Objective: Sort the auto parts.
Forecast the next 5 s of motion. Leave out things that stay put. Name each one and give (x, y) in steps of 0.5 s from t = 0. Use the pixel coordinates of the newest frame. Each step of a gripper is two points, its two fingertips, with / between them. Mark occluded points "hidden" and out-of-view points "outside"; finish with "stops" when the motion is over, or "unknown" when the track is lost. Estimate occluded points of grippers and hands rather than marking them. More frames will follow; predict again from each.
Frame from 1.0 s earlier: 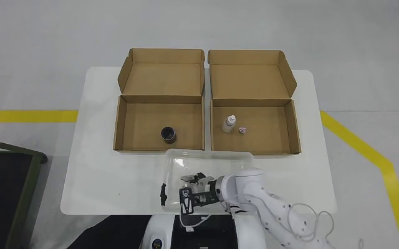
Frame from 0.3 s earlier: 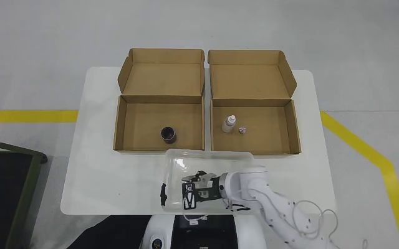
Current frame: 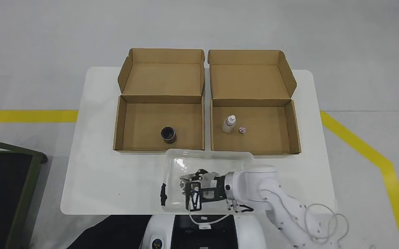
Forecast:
silver metal cylindrical bushing: (186, 184) (183, 174) (186, 162) (204, 143) (220, 131) (225, 128) (194, 146) (181, 149) (181, 134) (183, 132) (186, 133)
robot's right gripper: (183, 191)/(183, 178) (178, 184)/(180, 168) (179, 173)/(182, 153) (199, 156)/(204, 132) (230, 145)/(237, 115) (222, 138)/(229, 111) (187, 157)/(191, 136) (175, 157)/(178, 141) (174, 140)/(178, 127) (176, 136)/(180, 124) (178, 135)/(181, 125)

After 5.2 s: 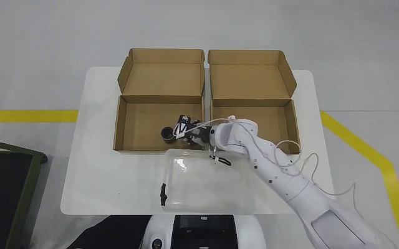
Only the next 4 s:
robot's right gripper: (179, 137)/(182, 126) (179, 140)/(185, 122) (173, 138)/(181, 111) (190, 147)/(211, 101) (232, 147)/(263, 110) (271, 154)/(308, 124) (276, 165)/(312, 132) stops

